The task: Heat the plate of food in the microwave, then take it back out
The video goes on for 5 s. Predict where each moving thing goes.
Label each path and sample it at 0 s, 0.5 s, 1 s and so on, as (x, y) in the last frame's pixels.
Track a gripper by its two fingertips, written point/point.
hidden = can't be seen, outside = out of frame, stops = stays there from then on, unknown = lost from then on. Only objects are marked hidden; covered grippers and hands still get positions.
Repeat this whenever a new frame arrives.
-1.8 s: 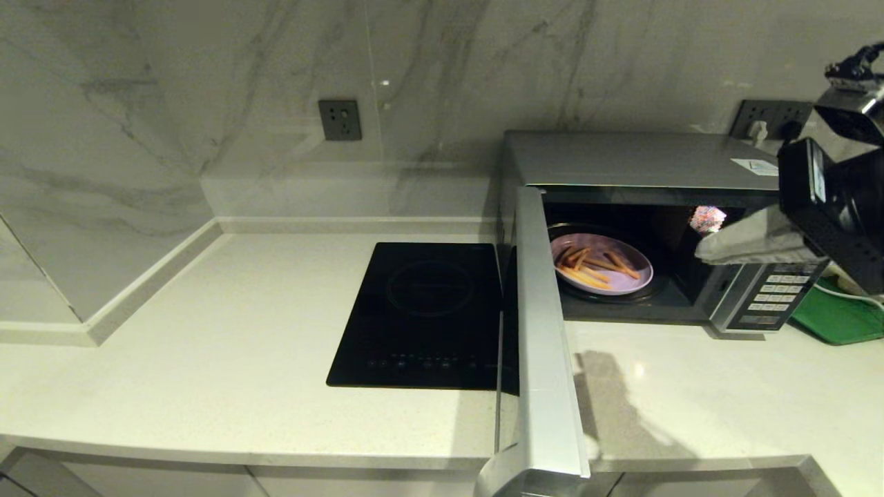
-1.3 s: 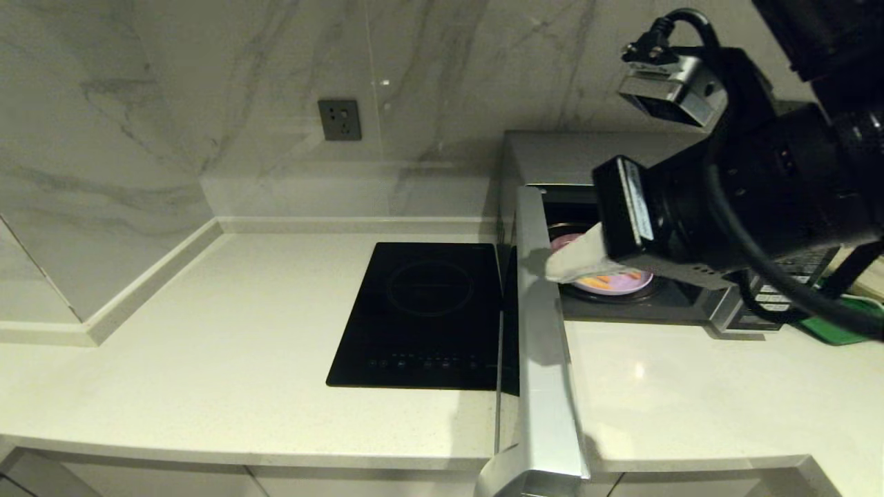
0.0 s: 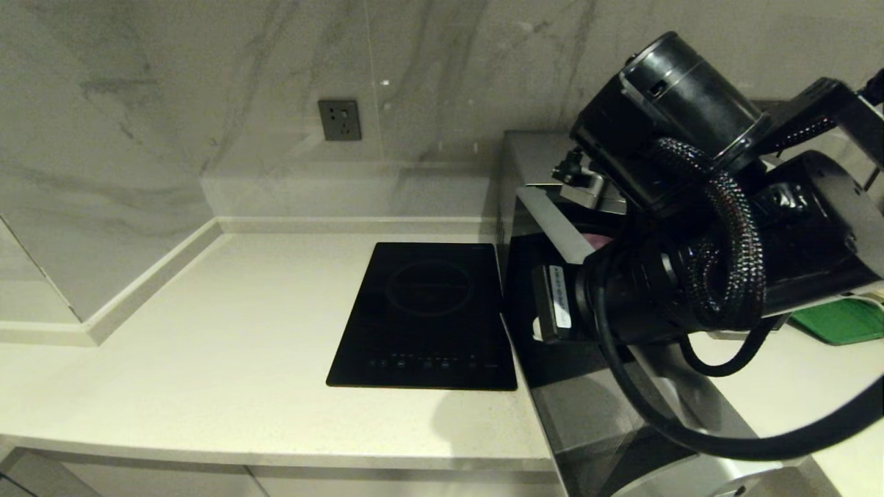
silver-framed microwave door: (609, 370) (654, 350) (674, 313) (669, 287) (661, 271) (656, 265) (656, 265) (655, 264) stops
robot's right gripper: (547, 315)/(550, 315) (640, 285)/(642, 286) (737, 258)/(740, 259) (778, 251)/(780, 251) (806, 238)/(808, 239) (839, 224)/(841, 226) (828, 234)/(830, 235) (814, 226)/(816, 227) (805, 227)/(806, 228) (798, 227)/(800, 228) (792, 227)/(794, 228)

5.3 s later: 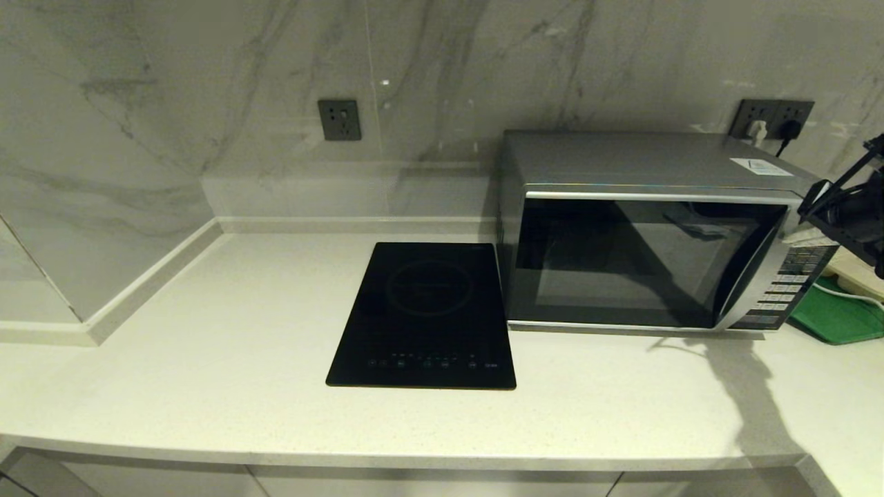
robot's right gripper: (788, 229)/(790, 230) (793, 233)/(795, 234) (858, 274)/(860, 275) outside (820, 336)/(820, 337) (788, 343)/(788, 344) (767, 330)/(767, 330) (764, 325)/(765, 326) stops

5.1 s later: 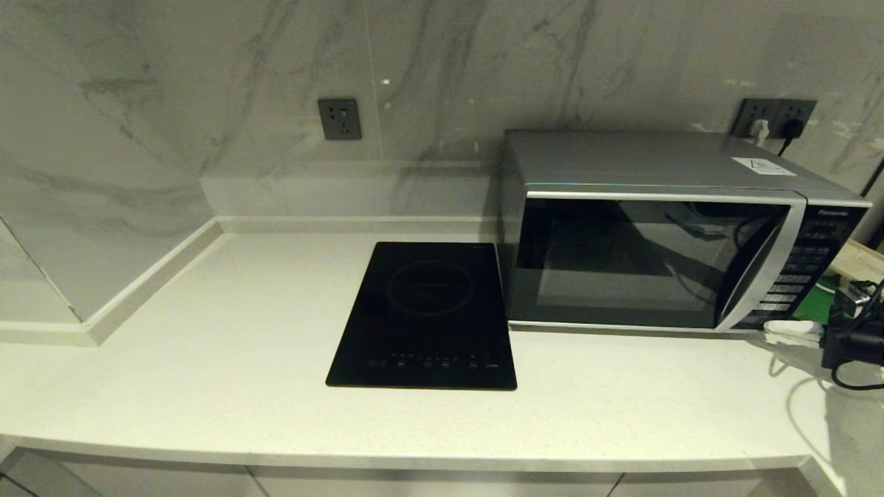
robot's right gripper: (761, 318)/(761, 319) (767, 317)/(767, 318) (797, 340)/(797, 341) (866, 327)/(867, 328) outside outside outside outside outside outside outside

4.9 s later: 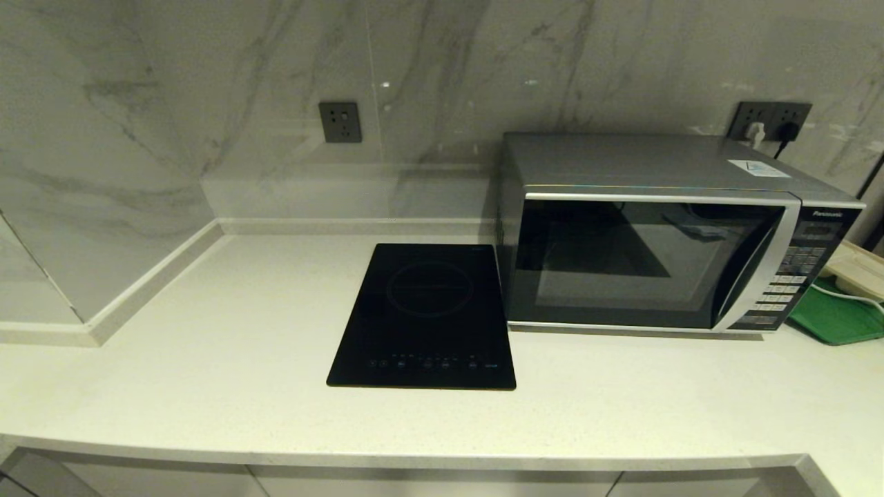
robot's right gripper: outside outside outside outside outside outside outside outside (786, 221)/(789, 221) (730, 259)/(783, 254) (721, 292)/(792, 288)

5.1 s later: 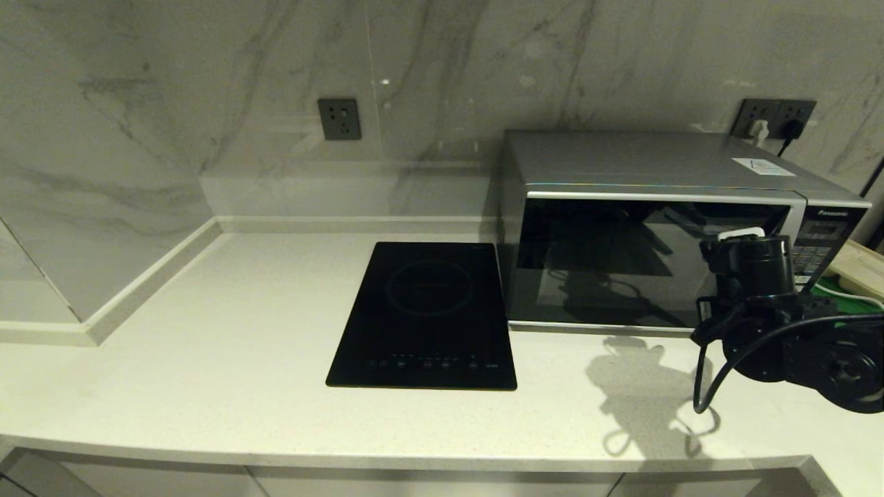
silver-framed microwave door: (648, 261) (648, 261) (648, 261) (648, 261) (648, 261) (648, 261) (649, 261) (651, 261) (653, 261) (654, 263) (666, 272)
robot's right gripper: (721, 293)/(794, 289) (729, 293)/(810, 291) (727, 287)/(808, 293) (736, 277)/(814, 286) (734, 271)/(809, 281) (747, 272)/(822, 283) (757, 268)/(835, 280) (769, 273)/(851, 288) (768, 280)/(850, 295) (766, 283)/(846, 297) (785, 293)/(874, 310)

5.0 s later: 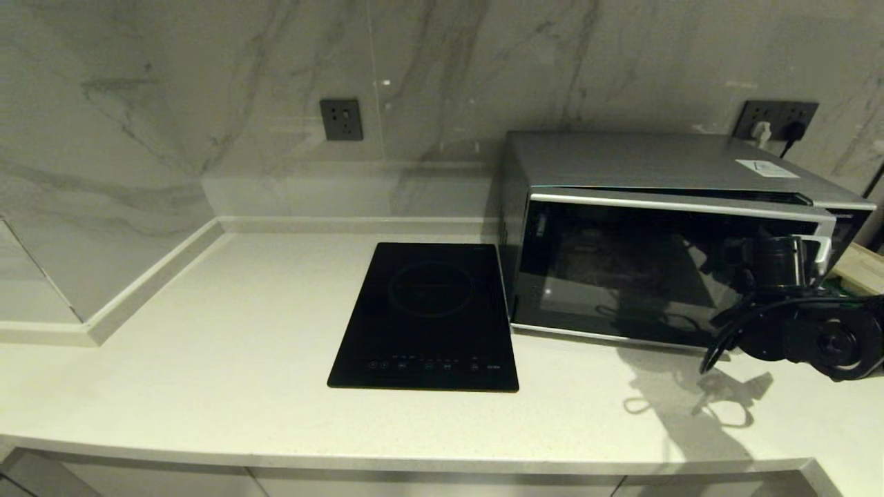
silver-framed microwave door: (666, 272) (666, 272) (666, 272) (666, 272) (666, 272) (666, 272) (666, 272) (669, 277) (677, 290) (682, 309) (681, 320)
robot's right gripper: (785, 293)/(874, 310) (748, 291)/(835, 305) (713, 289)/(762, 290) (796, 230)/(798, 230) (767, 166)/(769, 167) (729, 166)/(731, 167) (740, 180)/(741, 181) (740, 200)/(742, 201) (758, 212)/(760, 213) (763, 198)/(765, 199) (769, 230)/(771, 231)

